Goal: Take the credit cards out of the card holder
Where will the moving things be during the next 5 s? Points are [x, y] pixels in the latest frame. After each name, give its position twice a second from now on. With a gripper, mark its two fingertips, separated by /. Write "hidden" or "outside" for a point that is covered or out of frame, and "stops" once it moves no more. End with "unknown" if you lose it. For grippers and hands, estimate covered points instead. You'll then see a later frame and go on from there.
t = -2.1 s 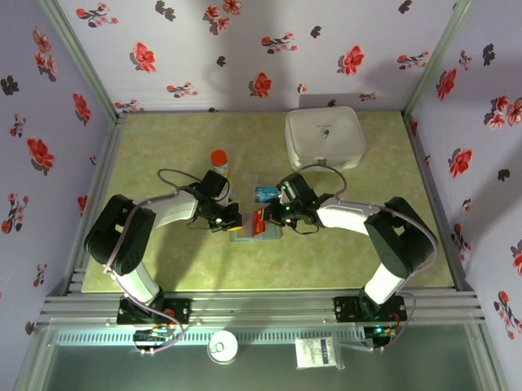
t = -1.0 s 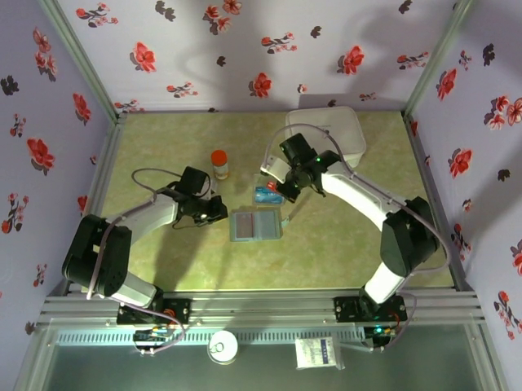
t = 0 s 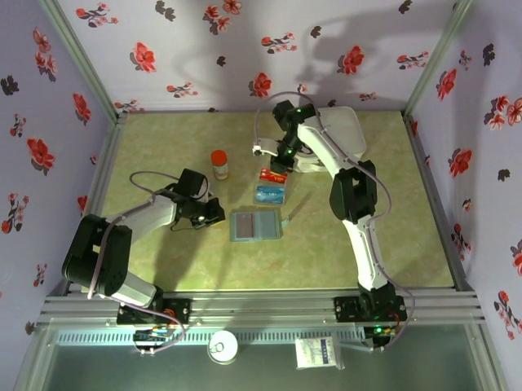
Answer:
robot's left gripper: [223, 219]/[224, 219] [222, 221]/[223, 221] [223, 221]/[223, 221] [223, 222]/[224, 222] [226, 221]/[226, 221] [231, 226]/[231, 226] stops
robot's right gripper: [272, 173]/[272, 173] [272, 179]/[272, 177] [270, 172]/[271, 171] [265, 171]/[265, 170] [263, 163]/[264, 161] [261, 193]/[263, 193] [248, 213]/[252, 214] [245, 217]/[250, 219] [244, 224]/[249, 225] [249, 226]/[253, 226] [252, 226]/[254, 227]

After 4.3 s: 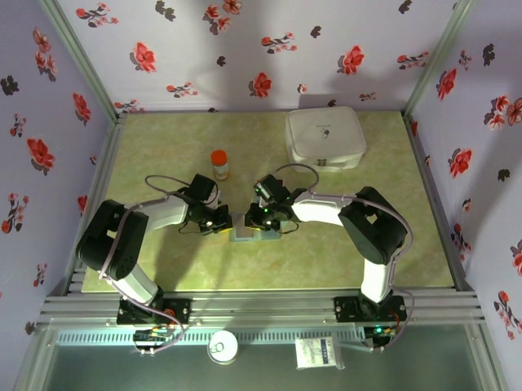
robot's left gripper: [232, 228]/[232, 228] [231, 228]/[231, 228] [229, 222]/[229, 222] [236, 221]/[239, 220] [236, 224]/[242, 221] [237, 225]/[243, 223] [237, 225]/[244, 223] [242, 223]/[247, 221] [248, 219]/[253, 217] [258, 220]/[268, 216] [259, 221]/[270, 217]
robot's right gripper: [247, 225]/[251, 226] [251, 226]/[255, 227] [253, 226]/[254, 227] [253, 227]/[254, 227] [253, 226]/[254, 226] [252, 224]/[253, 225] [258, 226]/[259, 226] [258, 226]/[259, 227] [262, 227]/[265, 228] [280, 216]/[284, 217] [282, 218]/[286, 219]

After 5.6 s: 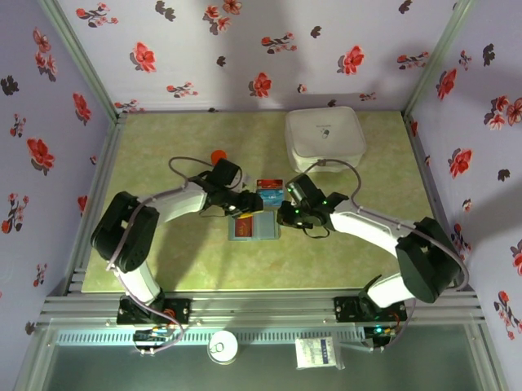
robot's left gripper: [253, 213]/[263, 210] [231, 222]/[237, 219] [232, 225]/[235, 223] [232, 225]/[234, 224] [232, 225]/[234, 224] [231, 225]/[233, 224] [237, 223]/[237, 223] stops
robot's right gripper: [280, 218]/[284, 219] [254, 219]/[259, 220] [249, 222]/[253, 223] [248, 224]/[251, 225] [248, 223]/[253, 224] stops

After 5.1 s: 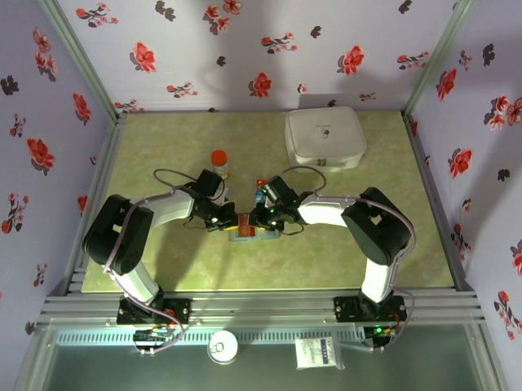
second red credit card: [246, 225] [246, 225] [253, 223] [260, 220] [268, 217] [281, 205] [273, 187] [268, 177] [269, 182] stops
robot's left gripper: [238, 226]/[238, 226] [238, 225]/[238, 225] [238, 225]/[238, 225] [238, 225]/[238, 225] [238, 226]/[238, 226] [235, 222]/[235, 222] [231, 224]/[231, 223] stops
robot's right gripper: [251, 224]/[255, 225] [251, 224]/[254, 225] [255, 223]/[257, 224] [264, 222]/[265, 222] [272, 216]/[272, 216] [285, 204]/[285, 203] [281, 187]/[281, 186] [269, 174]/[269, 174] [273, 179]/[274, 175] [272, 176]/[274, 171] [260, 190]/[264, 188]

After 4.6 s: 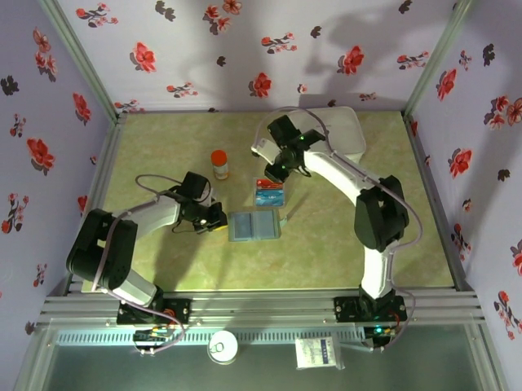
robot's left gripper: [226, 225]/[226, 225] [229, 226]/[229, 226] [231, 226]/[231, 226] [231, 227]/[231, 227] [230, 227]/[230, 227] [230, 228]/[230, 228] [230, 228]/[230, 228] [230, 226]/[230, 226] [234, 223]/[238, 221] [238, 224]/[242, 222] [241, 223]/[243, 222]
robot's right gripper: [270, 176]/[273, 172] [258, 196]/[261, 195] [252, 212]/[254, 212] [245, 221]/[250, 222] [240, 223]/[245, 224] [243, 225]/[248, 226] [247, 225]/[252, 226] stops

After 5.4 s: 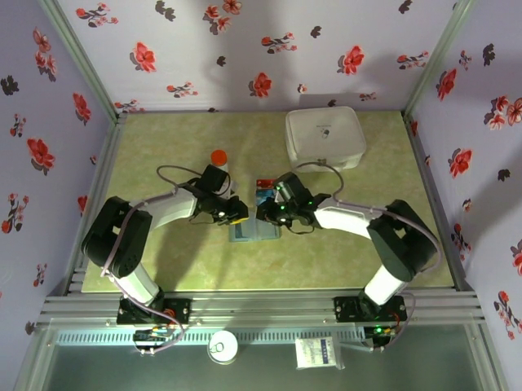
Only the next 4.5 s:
robot's left gripper: [245, 219]/[248, 217] [256, 217]/[265, 214] [262, 222]/[273, 218] [251, 215]/[261, 212] [233, 222]/[239, 220] [234, 222]/[237, 220] [234, 222]/[235, 222] stops
robot's right gripper: [258, 215]/[262, 217] [278, 211]/[283, 213] [284, 213]/[290, 215] [277, 215]/[282, 217] [259, 216]/[263, 218] [253, 218]/[258, 219] [249, 221]/[253, 222] [247, 223]/[251, 224] [250, 223]/[254, 224] [251, 219]/[255, 220]

